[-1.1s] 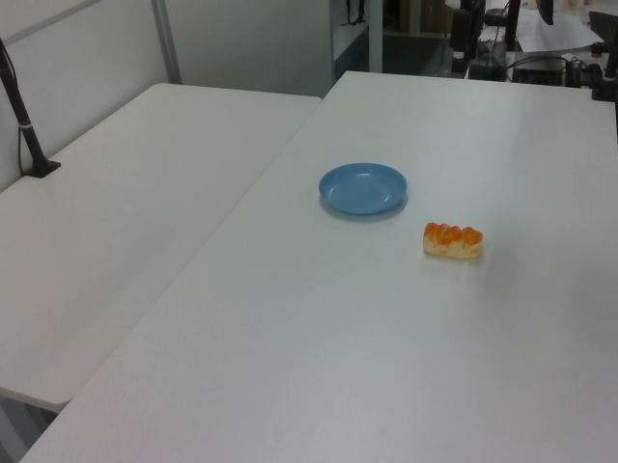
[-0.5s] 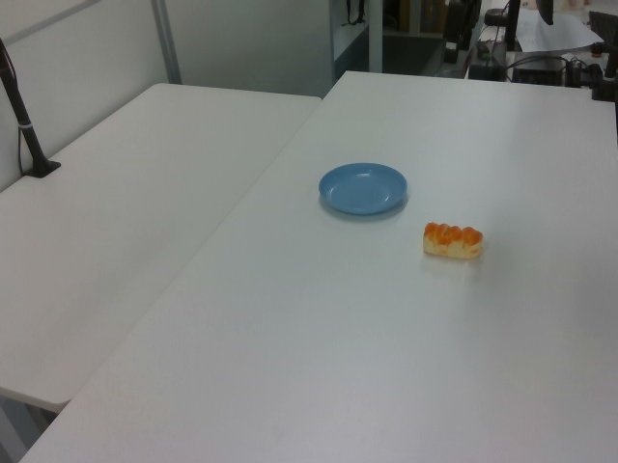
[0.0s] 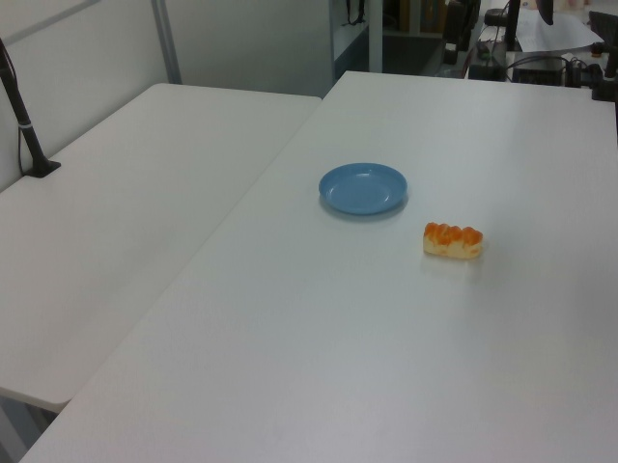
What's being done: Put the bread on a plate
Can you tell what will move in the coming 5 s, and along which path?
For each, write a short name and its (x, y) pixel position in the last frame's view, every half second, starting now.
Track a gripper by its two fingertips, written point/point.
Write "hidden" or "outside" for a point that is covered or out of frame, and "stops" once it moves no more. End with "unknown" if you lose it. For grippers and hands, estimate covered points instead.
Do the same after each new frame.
orange-topped bread roll: (453, 241) (453, 241) (453, 241) (453, 241) (453, 241) (453, 241) (453, 241) (453, 241) (453, 240) (443, 230) (405, 185)
gripper: (461, 51)/(449, 63) (461, 58)/(449, 71) (461, 64)/(450, 78) (463, 70)/(452, 85) (464, 76)/(458, 91) (457, 133)/(458, 152) (456, 186)/(453, 211) (455, 209)/(452, 237) (457, 227)/(456, 249) (446, 230)/(443, 244) (411, 172)/(405, 183)

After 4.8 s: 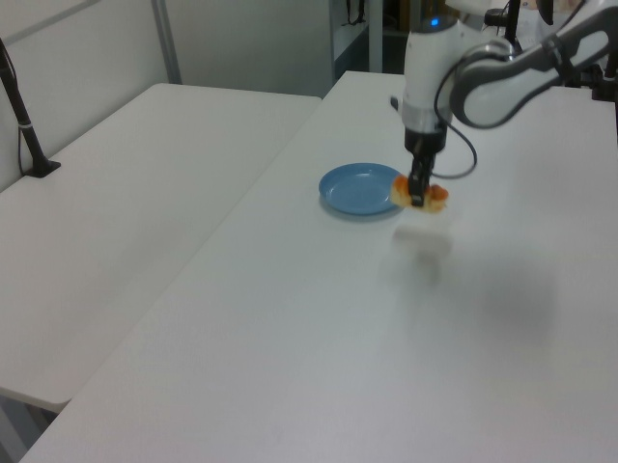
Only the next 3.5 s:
orange-topped bread roll: (419, 194) (379, 168) (365, 180) (361, 184) stops
gripper: (422, 193)/(417, 205) (383, 166)/(374, 176) (370, 178)/(361, 187) (374, 169)/(356, 188) (395, 125)/(374, 144) (464, 61)/(447, 81) (493, 24)/(476, 39) (512, 11)/(503, 24)

